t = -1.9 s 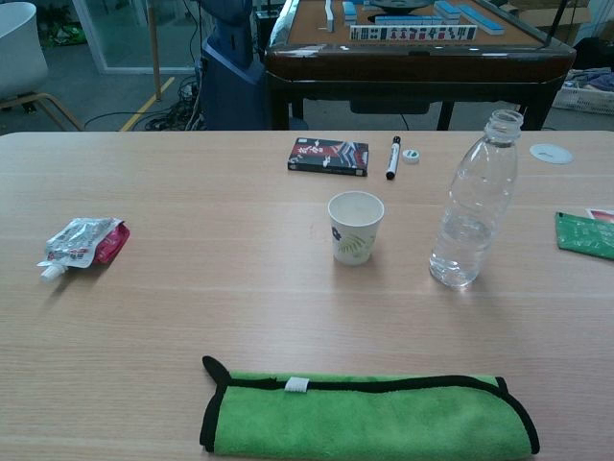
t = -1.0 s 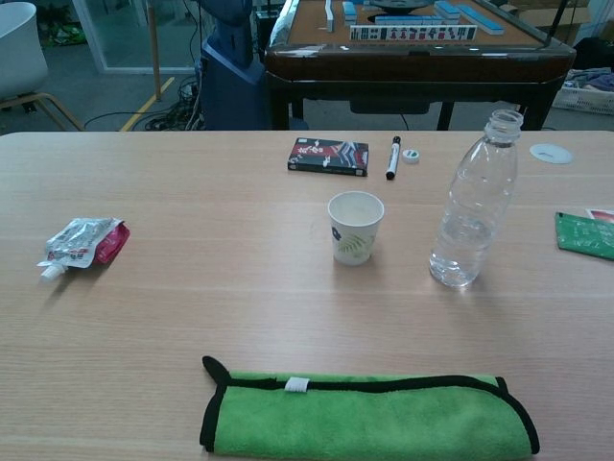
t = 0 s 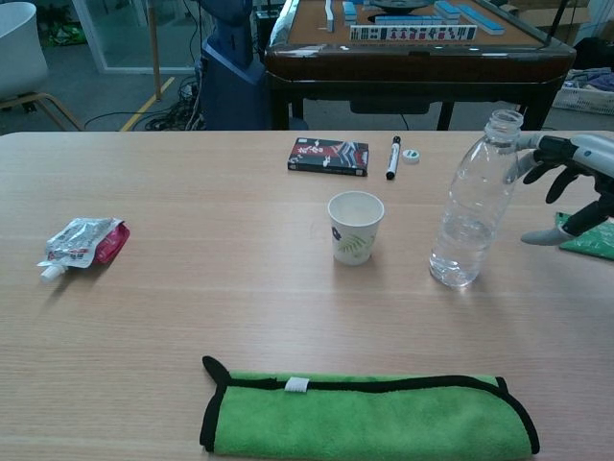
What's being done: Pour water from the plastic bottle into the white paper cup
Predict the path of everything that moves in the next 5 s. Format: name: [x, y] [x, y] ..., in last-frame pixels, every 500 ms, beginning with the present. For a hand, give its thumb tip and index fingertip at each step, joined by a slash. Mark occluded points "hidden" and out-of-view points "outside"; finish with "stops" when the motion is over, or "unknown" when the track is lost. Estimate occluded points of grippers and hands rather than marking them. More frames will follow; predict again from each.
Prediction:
clear plastic bottle: [476, 203] [476, 203] [475, 203] [473, 204] [473, 204] [474, 206] [481, 205] [490, 187] [497, 166] [479, 161] [458, 171]
five-fingered robot hand: [522, 238]/[489, 146] [494, 251]/[467, 166] [477, 259]/[454, 177] [472, 262]/[451, 189] [469, 265]/[449, 198] [464, 267]/[449, 206] [464, 262]/[455, 206] [476, 247]/[466, 190] [497, 220]/[483, 171] [492, 209]/[477, 163] [480, 212]/[459, 168]

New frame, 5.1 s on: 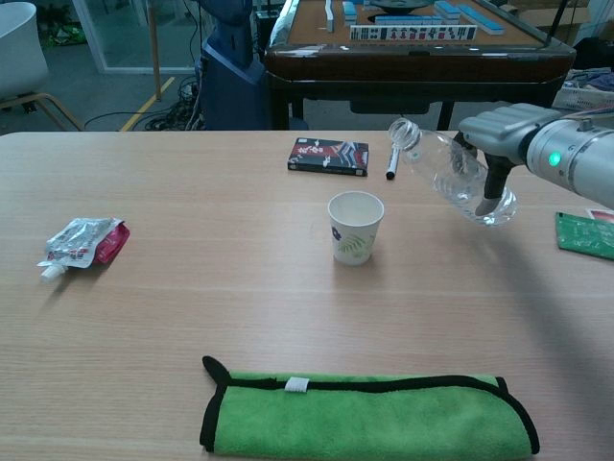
clear plastic bottle: [454, 173] [443, 177] [444, 174] [447, 178] [446, 177] [445, 176] [447, 176] [451, 175] [450, 176] [443, 177] [438, 179]
five-fingered robot hand: [477, 213]/[455, 169] [468, 214]/[445, 171] [475, 206]/[448, 165] [483, 206]/[451, 168] [483, 204]/[450, 166] [483, 203]/[450, 165] [490, 201]/[454, 164] [496, 198]/[459, 162] [497, 196]/[458, 162] [492, 195]/[452, 162] [488, 195]/[447, 163]

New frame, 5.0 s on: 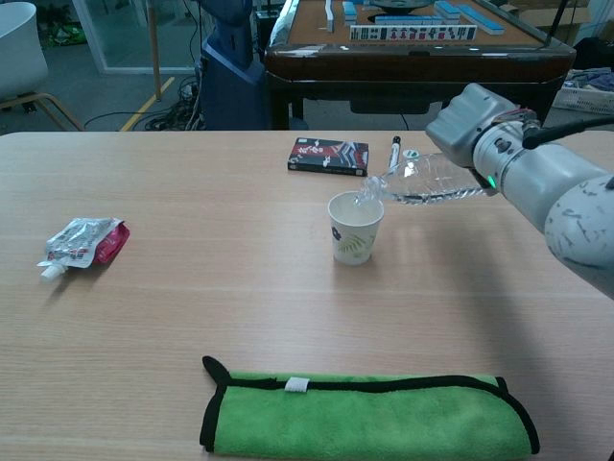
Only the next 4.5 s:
clear plastic bottle: [438, 179] [439, 178] [444, 178] [443, 168] [460, 158] [487, 164] [489, 179] stops
five-fingered robot hand: [488, 195]/[447, 163] [487, 196]/[448, 163] [478, 209]/[450, 168] [460, 211]/[446, 165] [458, 213]/[453, 167] [471, 221]/[470, 175] [475, 236]/[469, 189] [507, 226]/[492, 148] [576, 222]/[547, 129] outside

